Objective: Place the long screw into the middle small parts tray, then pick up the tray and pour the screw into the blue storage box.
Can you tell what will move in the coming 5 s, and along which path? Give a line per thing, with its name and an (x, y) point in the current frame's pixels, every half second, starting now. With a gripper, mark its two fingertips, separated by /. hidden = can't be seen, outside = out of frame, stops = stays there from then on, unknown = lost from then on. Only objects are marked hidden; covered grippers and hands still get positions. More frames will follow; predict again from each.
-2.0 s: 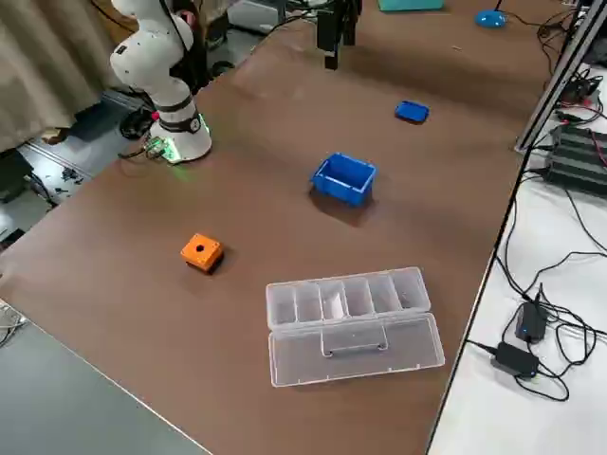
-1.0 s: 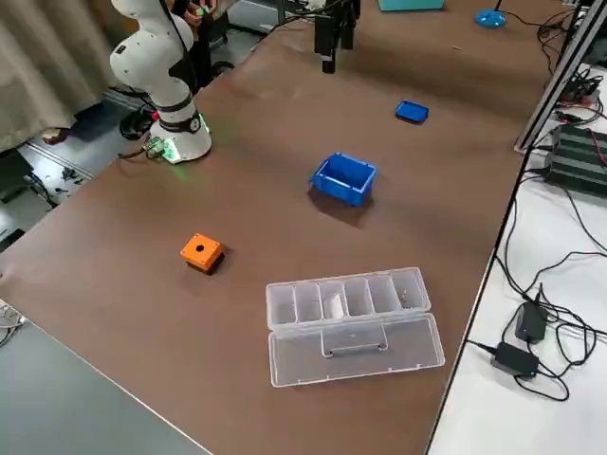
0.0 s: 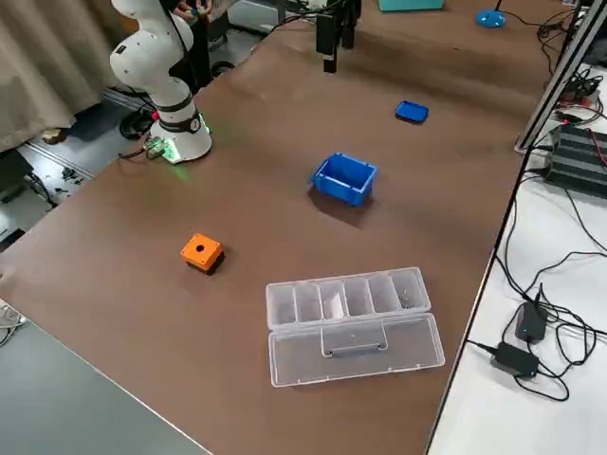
long screw: (456, 47) (456, 47) (456, 47) (456, 47) (457, 48) (457, 49) (459, 47) (465, 40) (470, 34) (455, 41) (440, 47)
right gripper: outside (470, 28)/(473, 26) (465, 41)/(468, 37) (458, 47)/(461, 43) (457, 49)/(459, 46) (456, 50)/(459, 47) (459, 49)/(460, 46) (465, 42)/(466, 39) (470, 35)/(472, 33) (456, 42)/(458, 39) (441, 48)/(443, 45)

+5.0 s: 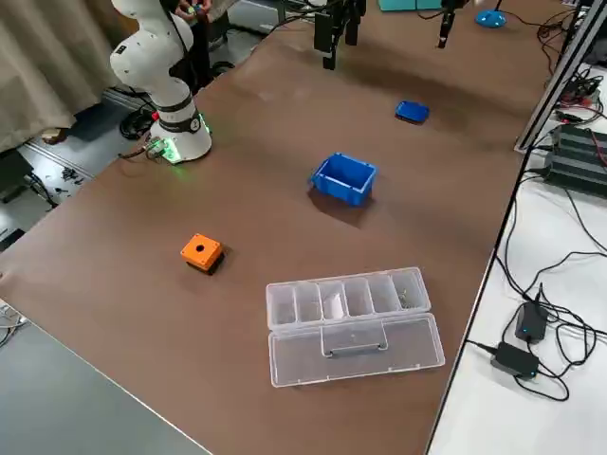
long screw: (440, 47) (430, 75) (421, 98) (420, 103) (418, 106) (416, 109) (414, 112) (414, 112) (414, 112) hidden hidden
left gripper: (329, 68)/(351, 44) (329, 69)/(350, 44) (329, 70)/(350, 45) (330, 72)/(351, 47) (355, 85)/(370, 67) (379, 98)/(389, 87) (399, 110)/(404, 103) (398, 115)/(404, 107) (398, 119)/(404, 111) stops
right gripper: (441, 48)/(443, 45) (430, 76)/(432, 73) (422, 99)/(424, 96) (421, 104)/(423, 100) outside outside outside outside outside outside outside

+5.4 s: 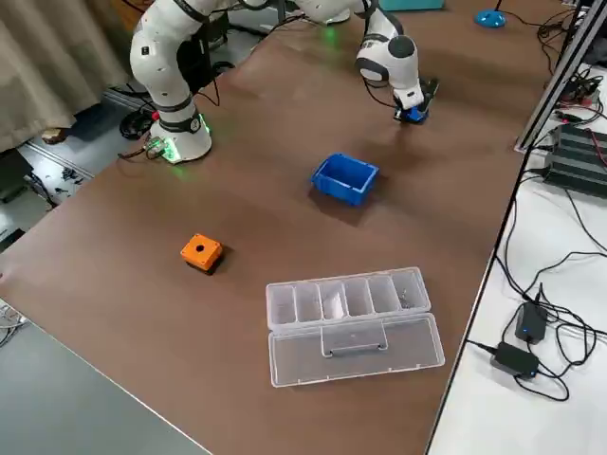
small blue parts tray: (413, 113) (413, 113) (414, 113) (414, 113) (416, 112) (421, 109) hidden hidden hidden (349, 161) (340, 166)
left gripper: (399, 120)/(406, 112) (400, 120)/(406, 112) (401, 120)/(406, 113) (402, 120)/(406, 114) (404, 120)/(408, 114) (409, 118)/(413, 113) (403, 126)/(406, 121) (389, 140)/(392, 135) (373, 154)/(376, 150) (347, 173)/(350, 169) (342, 175)/(345, 171)

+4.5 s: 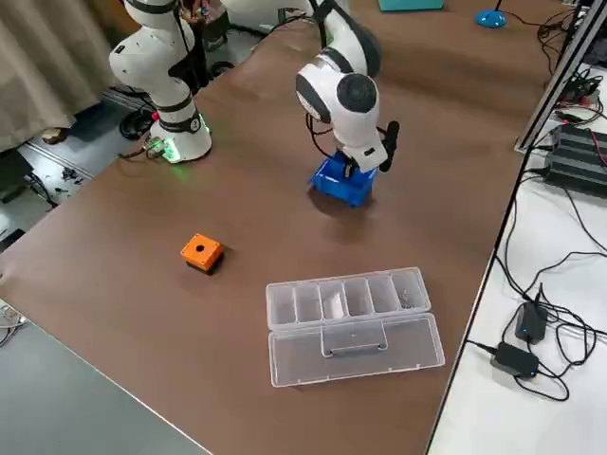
small blue parts tray: (349, 161) (340, 166) (336, 169) (341, 168) (347, 168) (347, 164) (345, 160) (351, 152) (357, 143) (362, 135) (393, 104)
left gripper: (347, 173)/(350, 169) (342, 175)/(345, 171) (341, 175)/(344, 171) (348, 171)/(350, 167) (354, 167)/(356, 163) (353, 161)/(355, 157) (350, 155)/(352, 151) (354, 146)/(356, 142) (359, 137)/(361, 133) (363, 128)/(365, 124) (387, 104)/(389, 100)

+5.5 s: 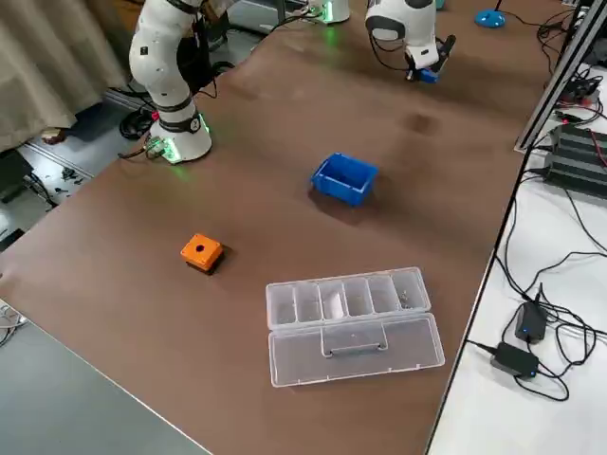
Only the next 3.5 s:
small blue parts tray: (423, 74) (420, 80) (417, 86) (414, 92) stops
left gripper: (411, 80)/(414, 75) (409, 85)/(412, 80) (407, 91)/(410, 86) (405, 97)/(409, 91) (418, 97)/(421, 90) (386, 89)/(394, 76) (353, 81)/(367, 61) (321, 73)/(340, 46)

